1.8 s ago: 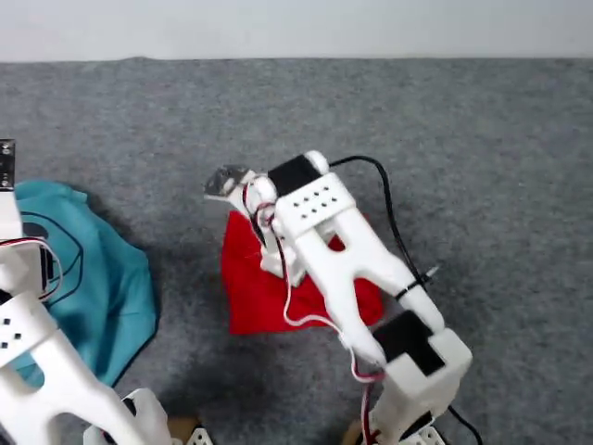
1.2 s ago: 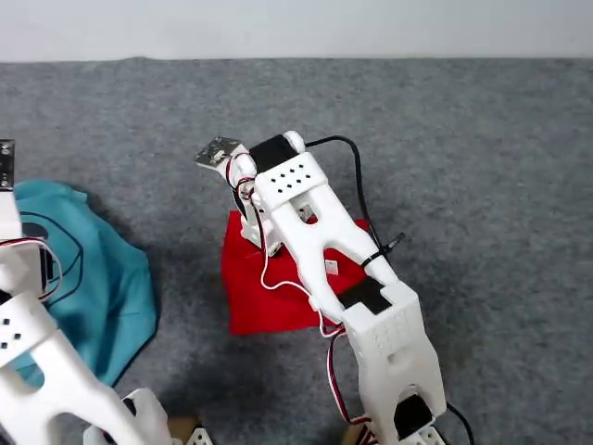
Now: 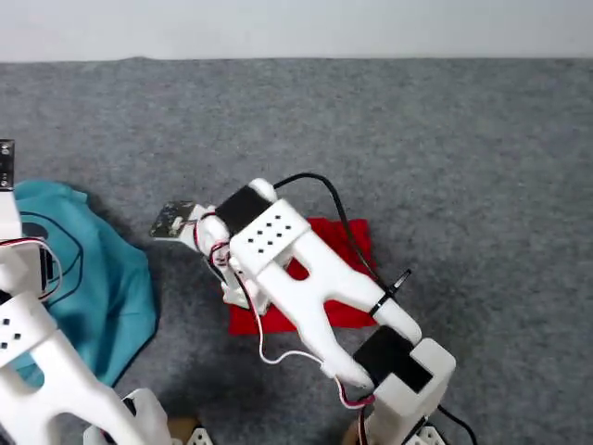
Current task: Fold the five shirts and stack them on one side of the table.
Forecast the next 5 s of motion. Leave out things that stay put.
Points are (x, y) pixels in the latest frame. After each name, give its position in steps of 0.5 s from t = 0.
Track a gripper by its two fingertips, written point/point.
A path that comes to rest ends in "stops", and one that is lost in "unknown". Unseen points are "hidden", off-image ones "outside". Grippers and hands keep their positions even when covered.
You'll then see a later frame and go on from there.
red shirt: (300, 274) (300, 274) (300, 274) (300, 274) (300, 277) (301, 281) (308, 279) (313, 274) stops
left gripper: (46, 283)/(52, 277) (46, 283)/(52, 277) (50, 281)/(55, 276) (55, 278)/(61, 273) (60, 279)/(65, 273) (62, 280)/(68, 274) (68, 279)/(74, 273) (103, 279)/(108, 277) (196, 301)/(203, 301) (273, 340)/(283, 336) (280, 329)/(289, 326)
right gripper: (251, 309)/(259, 304) (281, 282)/(289, 276) (308, 279)/(317, 273) (334, 292)/(343, 287) (350, 315)/(359, 312) (359, 290)/(367, 286) (365, 248)/(372, 244) (372, 228)/(380, 225) (412, 229)/(420, 228) (464, 252)/(473, 253) (472, 266)/(480, 267)

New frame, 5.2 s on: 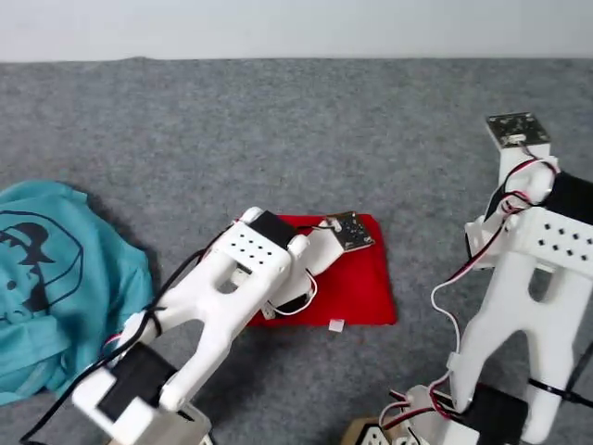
left gripper: (281, 313)/(288, 312) (249, 305)/(257, 303) (243, 299)/(253, 296) (236, 273)/(246, 271) (239, 238)/(246, 237) (248, 222)/(255, 222) (247, 227)/(254, 227) (246, 252)/(252, 252) (234, 228)/(241, 226) (152, 212)/(160, 208) (109, 218)/(115, 213)
right gripper: (472, 267)/(480, 268) (472, 267)/(480, 268) (459, 265)/(468, 266) (452, 264)/(461, 265) (451, 269)/(460, 270) (450, 276)/(460, 277) (450, 276)/(460, 277) (450, 276)/(460, 277) (434, 273)/(446, 273) (363, 270)/(399, 269) (332, 272)/(380, 270)

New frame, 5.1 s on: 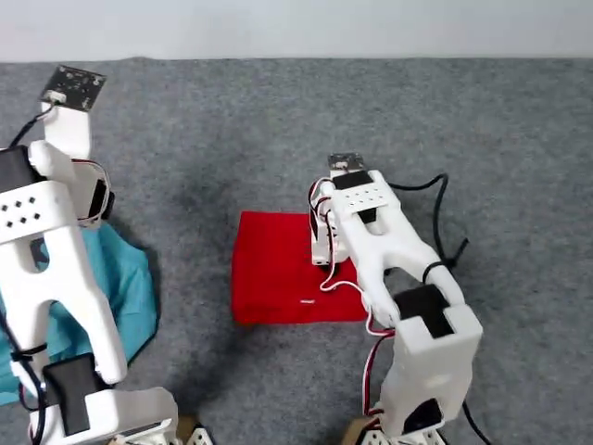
red shirt: (307, 269) (317, 268) (364, 265) (421, 254) (439, 239) (447, 233) (446, 232) (446, 230) (473, 236) (536, 256) (562, 266)
right gripper: (328, 273)/(378, 271) (341, 270)/(389, 265) (402, 263)/(446, 264) (460, 241)/(500, 257) (461, 212)/(502, 232) (448, 208)/(490, 234) (439, 221)/(484, 249) (443, 230)/(479, 250) (478, 239)/(501, 253) (551, 261)/(565, 273) (581, 270)/(591, 282)

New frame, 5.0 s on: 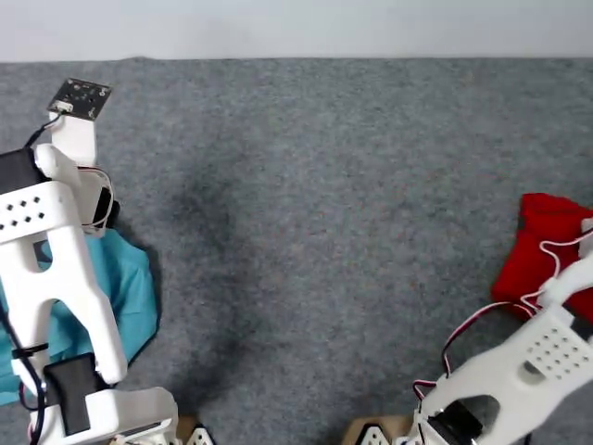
teal shirt: (61, 292) (61, 292) (61, 292) (61, 292) (61, 292) (61, 292) (61, 292) (61, 292) (61, 292) (63, 288) (91, 241)
left gripper: (108, 227)/(118, 208) (108, 227)/(118, 208) (108, 227)/(118, 208) (108, 227)/(118, 208) (95, 238)/(108, 224) (72, 255)/(91, 251) (49, 273)/(74, 278) (31, 295)/(59, 308) (16, 321)/(45, 340) (20, 294)/(29, 297) (79, 166)/(87, 166)
right gripper: (581, 270)/(591, 282) (574, 265)/(591, 286) (548, 291)/(576, 312) (573, 296)/(588, 318) (569, 293)/(581, 315) (545, 285)/(563, 308) (521, 278)/(545, 301) (498, 273)/(527, 294) (476, 269)/(508, 287) (459, 264)/(492, 280) (459, 265)/(492, 281)

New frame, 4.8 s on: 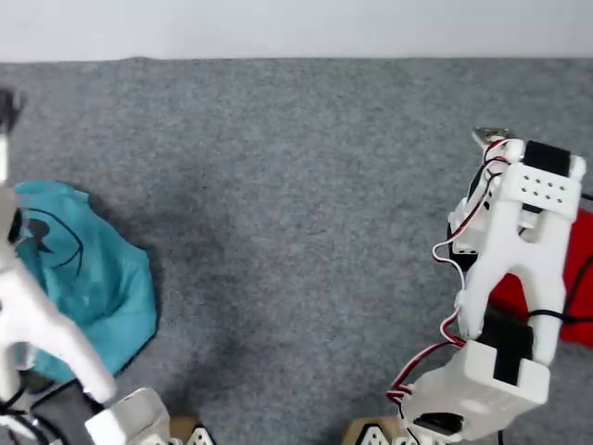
teal shirt: (65, 281) (130, 181) (163, 203) (197, 225) (198, 234) (190, 238) (185, 238) stops
left gripper: (17, 232)/(24, 230) (172, 67)/(182, 70) (137, 132)/(146, 132) (102, 197)/(111, 194) (75, 216)/(83, 209) (49, 223)/(57, 211) (49, 223)/(57, 211) (57, 227)/(66, 215) (59, 228)/(68, 215) (62, 228)/(71, 216) (66, 229)/(75, 216)
right gripper: (459, 264)/(492, 280) (459, 266)/(492, 282) (455, 272)/(489, 288) (452, 278)/(486, 294) (383, 280)/(414, 279) (298, 282)/(324, 260) (275, 235)/(296, 222) (270, 215)/(286, 208) (262, 234)/(278, 225) (255, 253)/(269, 242) (254, 255)/(266, 244)

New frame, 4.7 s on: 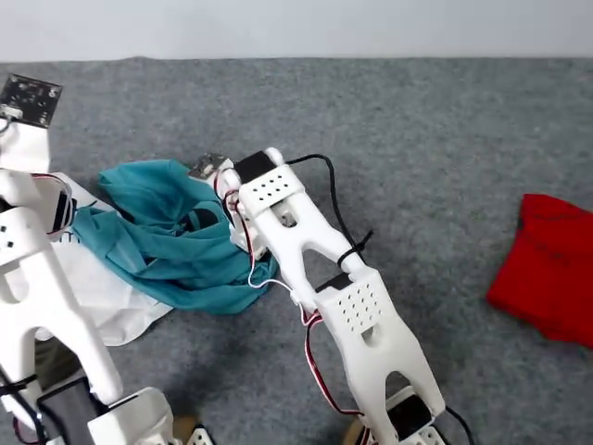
teal shirt: (183, 238) (183, 238) (183, 238) (183, 237) (189, 235) (209, 239) (227, 248) (227, 248) (228, 247) (236, 237) (249, 229)
left gripper: (63, 228)/(72, 216) (67, 229)/(77, 216) (72, 230)/(82, 215) (76, 231)/(87, 215) (84, 230)/(95, 217) (120, 234)/(137, 234) (166, 265)/(195, 280) (188, 321)/(225, 343) (208, 332)/(234, 344) (204, 295)/(213, 295) (182, 272)/(192, 273)
right gripper: (252, 261)/(266, 248) (255, 251)/(267, 242) (258, 242)/(267, 235) (260, 233)/(268, 228) (287, 202)/(294, 198) (346, 185)/(353, 185) (385, 197)/(391, 200) (385, 197)/(391, 200) (387, 197)/(393, 200) (405, 193)/(411, 196) (428, 188)/(435, 192)

